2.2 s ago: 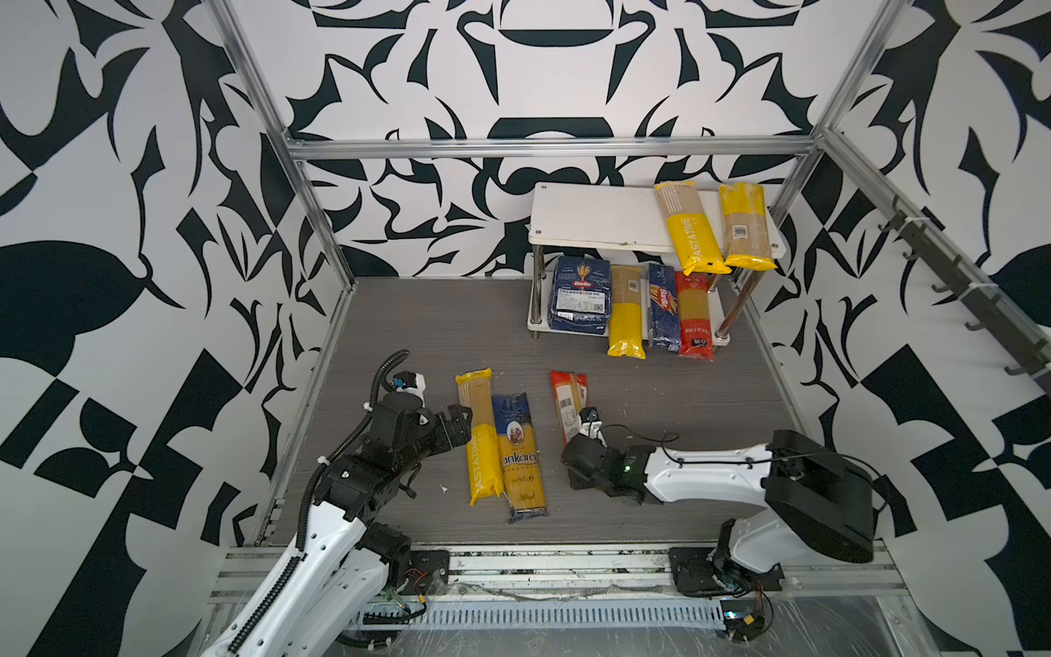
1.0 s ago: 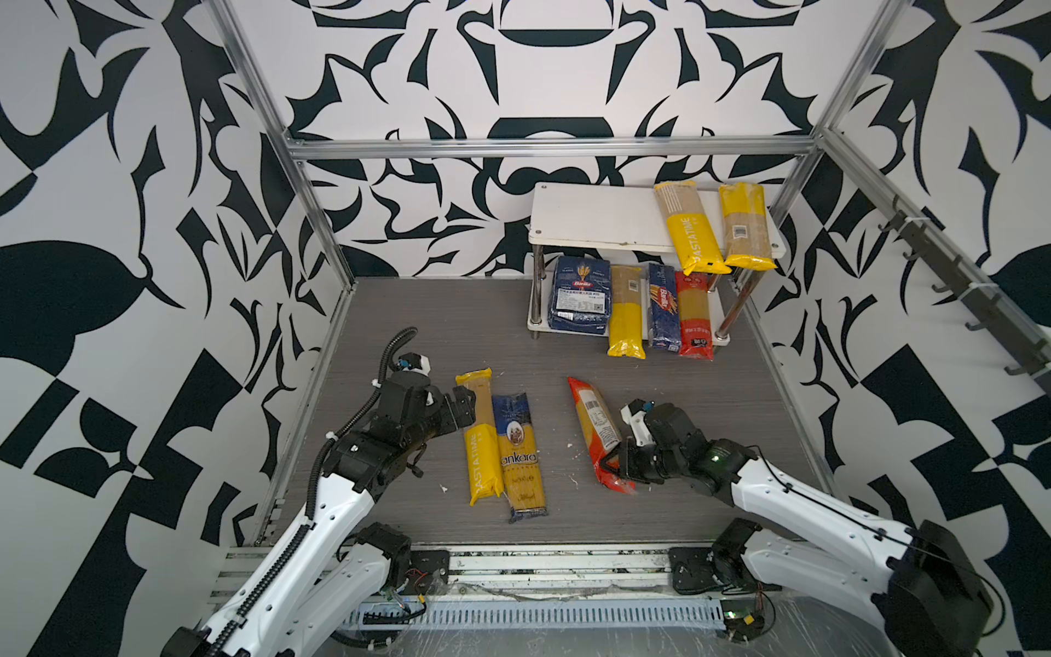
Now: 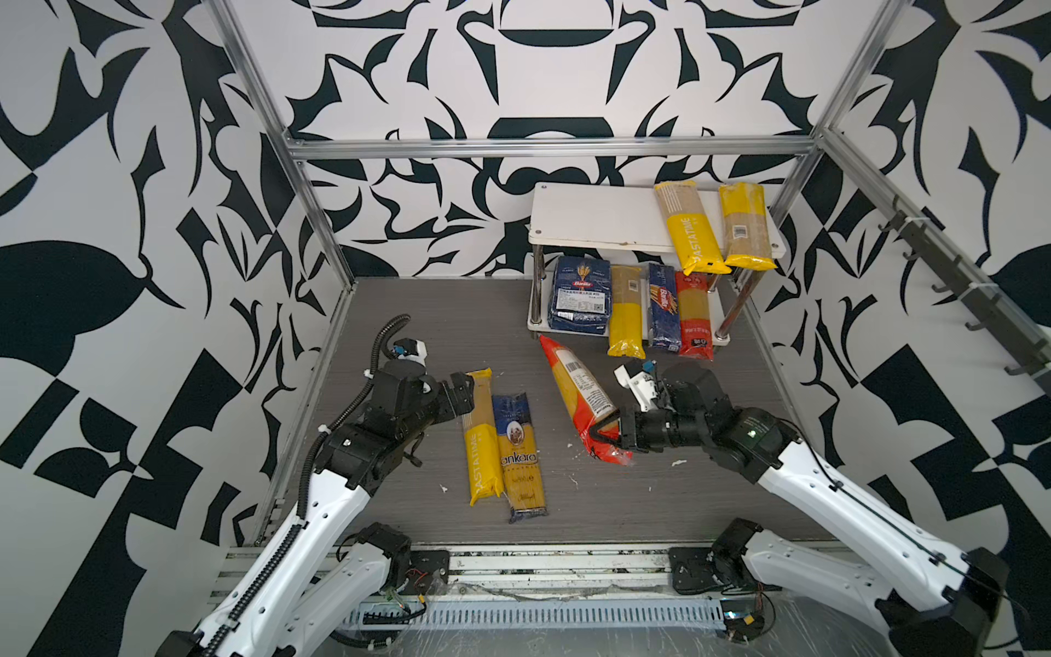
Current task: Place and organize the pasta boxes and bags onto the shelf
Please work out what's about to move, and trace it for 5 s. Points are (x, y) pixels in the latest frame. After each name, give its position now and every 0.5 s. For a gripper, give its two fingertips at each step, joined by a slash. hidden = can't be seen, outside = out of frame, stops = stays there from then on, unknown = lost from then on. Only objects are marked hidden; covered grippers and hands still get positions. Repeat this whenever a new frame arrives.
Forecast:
red spaghetti bag: (585, 399) (587, 358) (592, 306) (619, 256) (639, 210) (639, 213) (639, 219) (640, 224) (631, 226) stops
robot's left gripper: (429, 391)/(472, 380) (424, 382)/(468, 371) (425, 380)/(469, 370) (431, 372)/(476, 363) (436, 366)/(481, 359) (439, 363)/(483, 359) (437, 362)/(482, 358) (435, 361)/(481, 358) (431, 359)/(477, 356) stops
robot's right gripper: (590, 431)/(597, 433) (591, 404)/(597, 406) (599, 353)/(606, 354) (616, 285)/(623, 289) (633, 239)/(640, 243) (635, 243)/(643, 245) (642, 242)/(652, 245) (644, 222)/(664, 225) (608, 230)/(630, 227) (600, 223)/(623, 218) (569, 239)/(590, 232)

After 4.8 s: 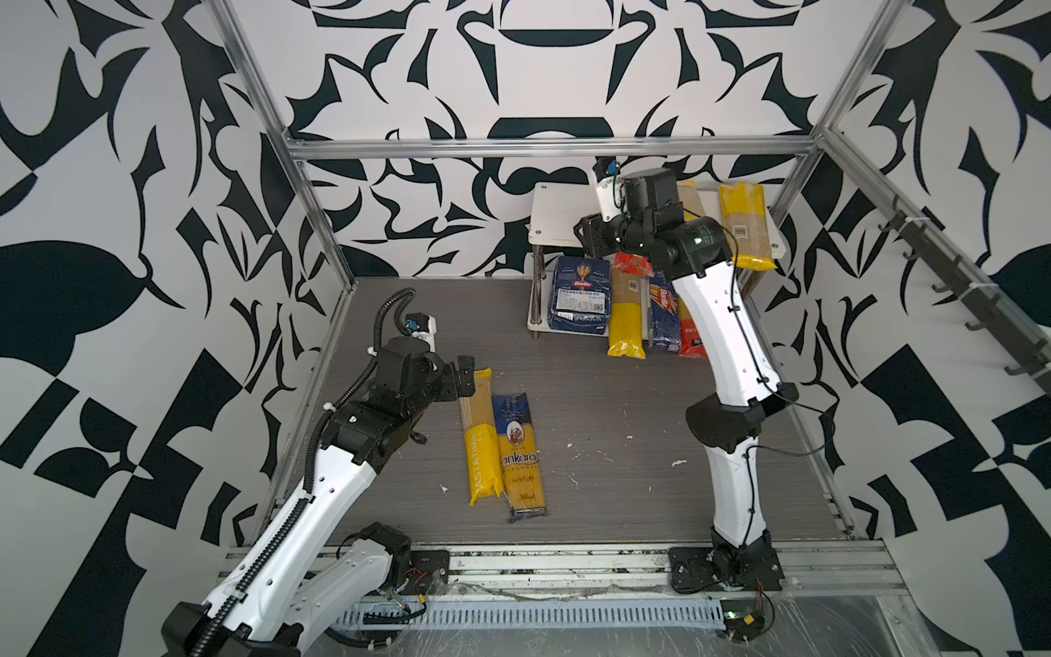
blue and gold spaghetti bag: (519, 457) (519, 457) (519, 457) (519, 457) (519, 457) (519, 457) (519, 457) (519, 457) (519, 456) (524, 449) (536, 436)
robot's left gripper: (426, 362)/(473, 360) (426, 363)/(473, 361) (426, 363)/(473, 361) (426, 363)/(473, 362) (405, 373)/(454, 367) (397, 399)/(445, 388) (400, 401)/(447, 390) (401, 410)/(448, 398) stops
robot's right gripper: (575, 229)/(597, 222) (576, 239)/(597, 232) (595, 233)/(617, 228) (594, 234)/(620, 227) (583, 248)/(616, 233) (544, 398)/(585, 366) (541, 475)/(578, 447) (518, 498)/(554, 473) (506, 509)/(542, 483) (521, 488)/(558, 465) (539, 469)/(573, 452)

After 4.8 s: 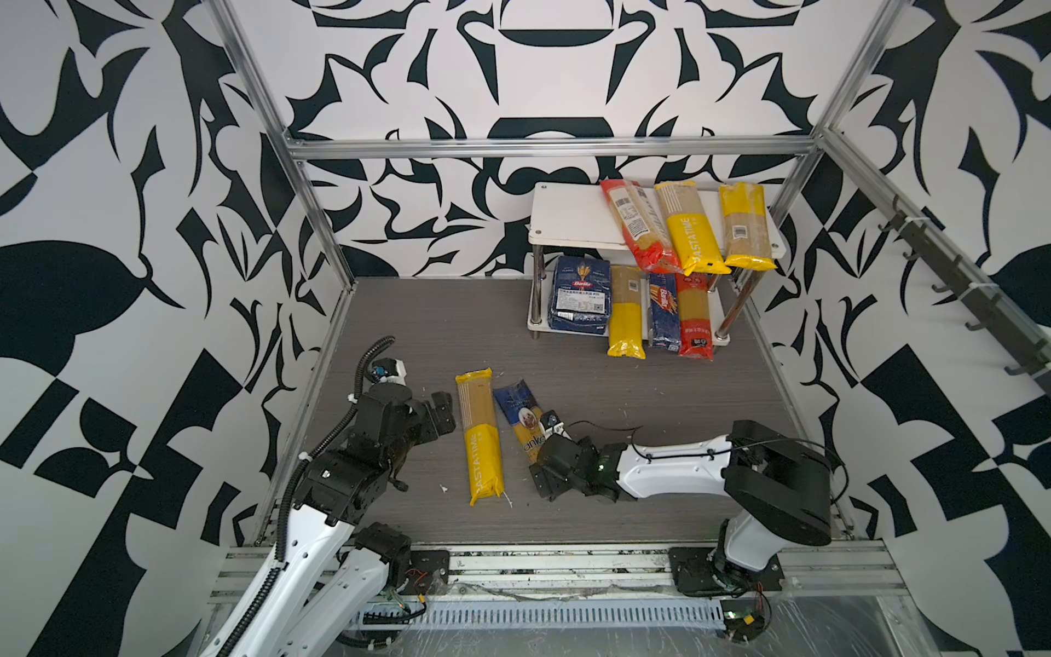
blue and gold spaghetti bag: (535, 439) (537, 430) (542, 440) (549, 439) (549, 428) (550, 394) (558, 308) (573, 239) (583, 216) (601, 213) (614, 212)
robot's left gripper: (404, 409)/(450, 397) (406, 408)/(452, 395) (403, 404)/(449, 392) (402, 403)/(449, 390) (401, 397)/(449, 385) (401, 387)/(449, 376) (404, 376)/(453, 367) (408, 370)/(457, 364) stops
robot's right gripper: (538, 471)/(575, 452) (543, 461)/(561, 453) (550, 470)/(565, 463) (558, 464)/(570, 463) (559, 453)/(570, 452) (564, 424)/(574, 420) (573, 340)/(585, 334) (582, 261)/(599, 259) (582, 240)/(599, 236) (603, 236)/(621, 231) (616, 234)/(635, 230)

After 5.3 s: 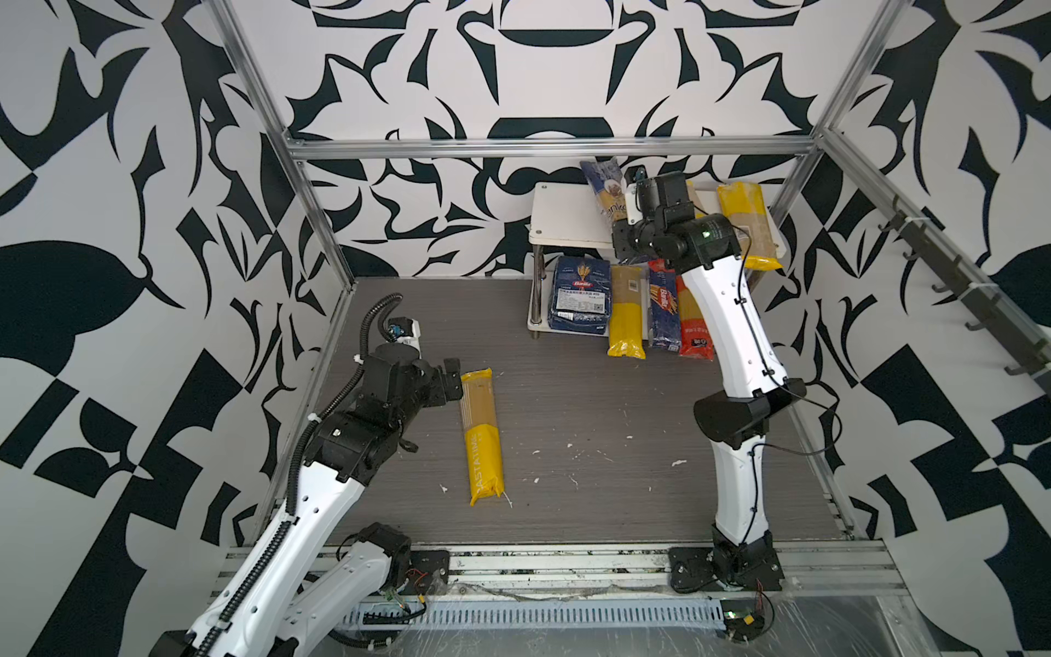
robot's left gripper: (409, 367)/(458, 362) (400, 370)/(450, 365) (397, 371)/(448, 366) (394, 380)/(445, 374) (401, 400)/(450, 391) (413, 423)/(458, 409) (442, 465)/(485, 456) (453, 473)/(498, 465) (461, 472)/(505, 463) (466, 471)/(509, 462) (462, 462)/(504, 450)
robot's right gripper: (616, 233)/(634, 230) (611, 229)/(637, 225) (617, 212)/(647, 209) (616, 243)/(650, 235) (634, 326)/(668, 318) (638, 379)/(671, 372) (633, 394)/(664, 386) (628, 409)/(669, 398) (622, 447)/(659, 437) (621, 448)/(658, 438) (620, 435)/(658, 425)

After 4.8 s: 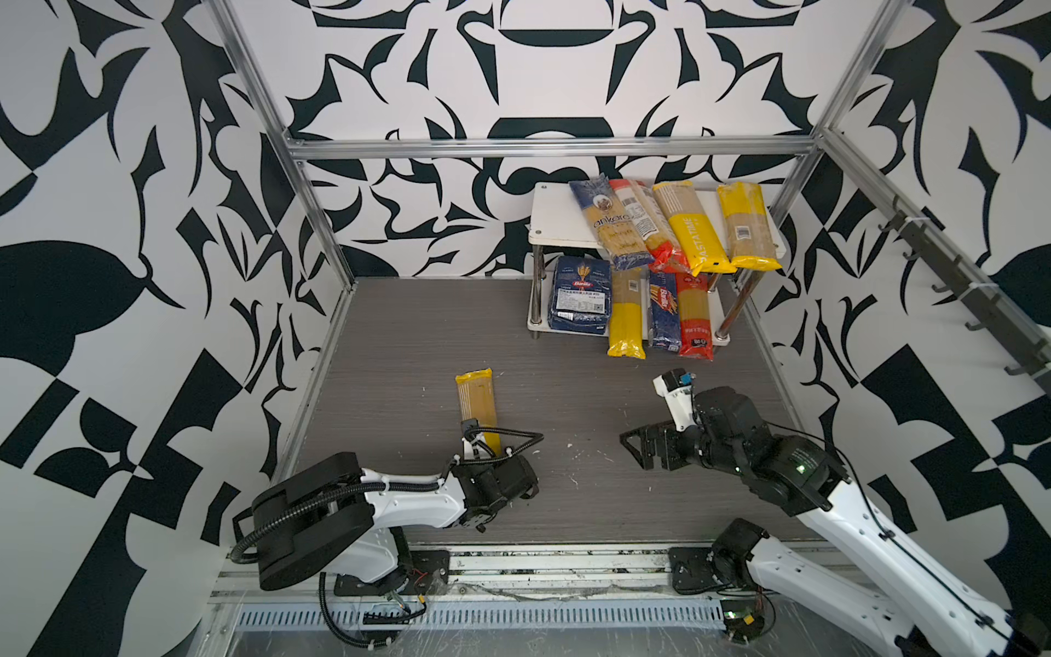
yellow spaghetti bag: (481, 437) (481, 436) (481, 435) (481, 433) (481, 433) (473, 440) (468, 434) (466, 407) (466, 371) (468, 326) (476, 284)
robot's left gripper: (463, 464)/(506, 453) (461, 459)/(501, 446) (467, 464)/(508, 456) (469, 469)/(496, 464) (475, 464)/(490, 461) (465, 470)/(479, 467) (460, 457)/(472, 456) (454, 441)/(466, 440) (455, 396)/(469, 396) (454, 353)/(468, 354) (462, 308)/(476, 310)
robot's right gripper: (621, 438)/(659, 428) (618, 432)/(657, 423) (617, 430)/(656, 419) (619, 429)/(657, 418) (620, 429)/(658, 418) (619, 426)/(657, 414) (615, 424)/(654, 411) (613, 422)/(651, 409) (599, 422)/(635, 411) (593, 414)/(629, 403) (592, 402)/(628, 390)

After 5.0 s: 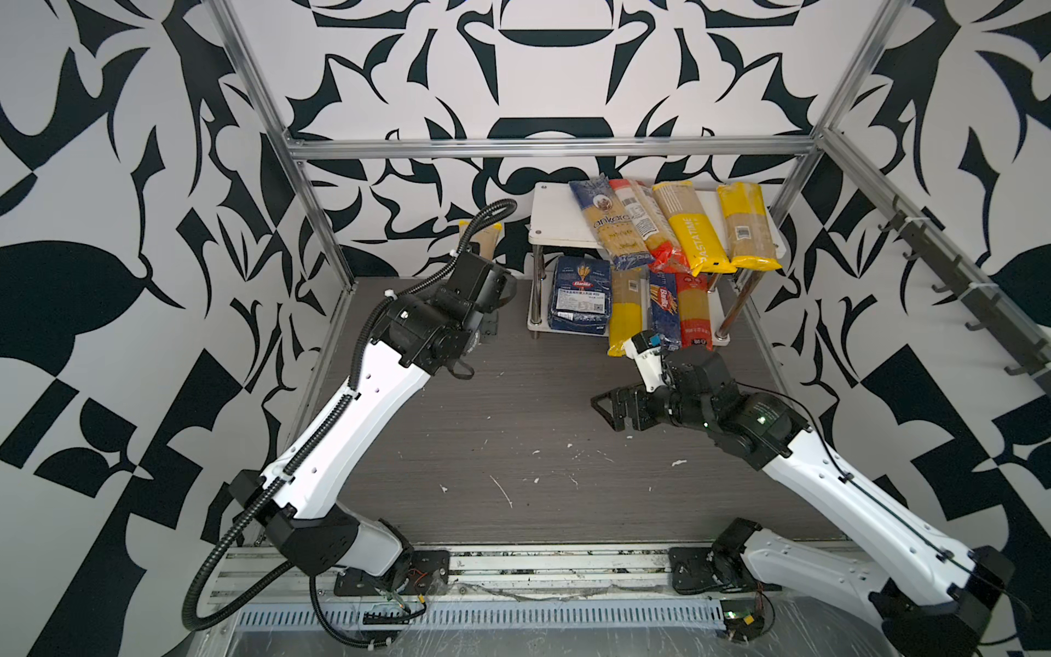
yellow spaghetti bag: (476, 284) (495, 241) (522, 219) (549, 210) (558, 210) (558, 215) stops
robot's left gripper: (462, 308)/(476, 310) (474, 259)/(489, 260) (509, 248)/(523, 250) (540, 237)/(552, 237) (549, 229)/(561, 228) (546, 206)/(580, 202) (538, 227)/(564, 225) (529, 231)/(549, 229) (544, 241)/(563, 241) (517, 249)/(566, 249) (417, 313)/(471, 310)
robot's right gripper: (592, 402)/(628, 390) (596, 388)/(633, 377) (604, 380)/(642, 371) (612, 378)/(650, 371) (619, 379)/(657, 375) (619, 379)/(656, 375) (619, 380)/(656, 376) (623, 382)/(660, 379) (624, 382)/(662, 379) (626, 384)/(664, 382) (647, 376)/(693, 376)

